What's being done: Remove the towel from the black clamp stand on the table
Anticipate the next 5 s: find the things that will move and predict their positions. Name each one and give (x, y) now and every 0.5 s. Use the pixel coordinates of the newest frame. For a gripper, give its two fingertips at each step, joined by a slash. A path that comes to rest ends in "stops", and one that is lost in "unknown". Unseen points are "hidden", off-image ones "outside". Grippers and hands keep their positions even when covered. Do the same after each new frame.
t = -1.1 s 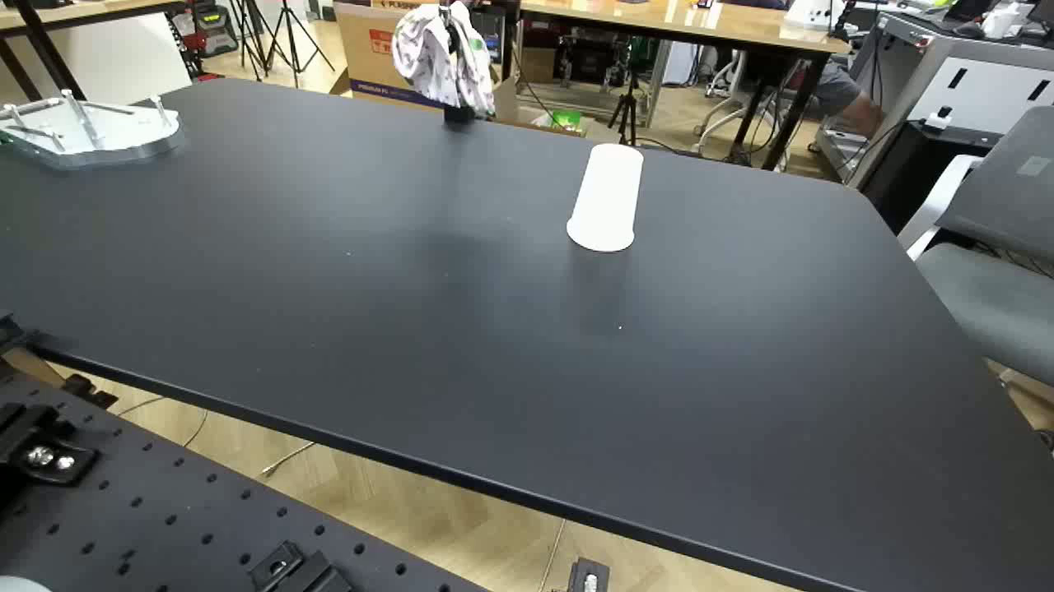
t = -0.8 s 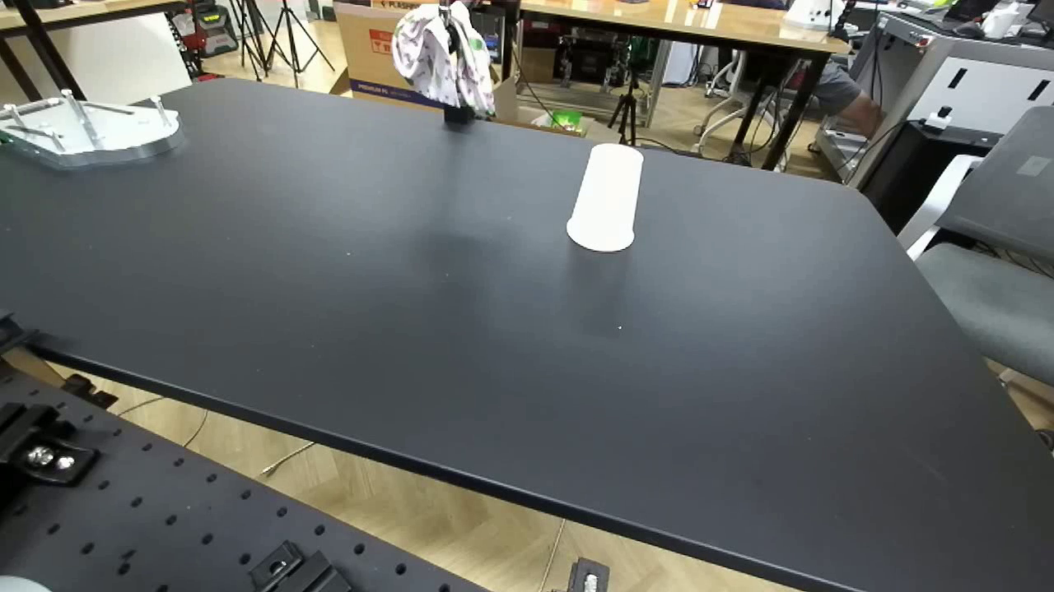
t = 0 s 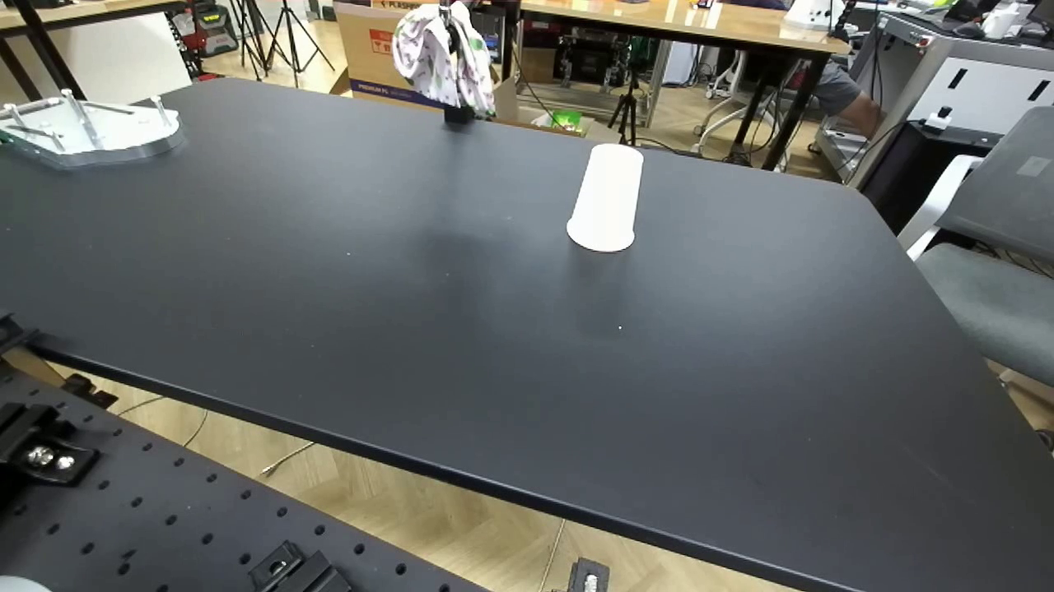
white floral towel: (443, 59) (443, 59) (443, 59) (443, 59) (443, 59) (443, 60) (443, 61) (408, 64) (347, 84) (354, 135) (366, 176)
black robot gripper: outside outside outside outside outside (422, 30)/(417, 24) (417, 43)/(414, 38) (382, 48)/(377, 43) (328, 65)/(323, 60) (338, 98)/(330, 90) (349, 123)/(338, 113)

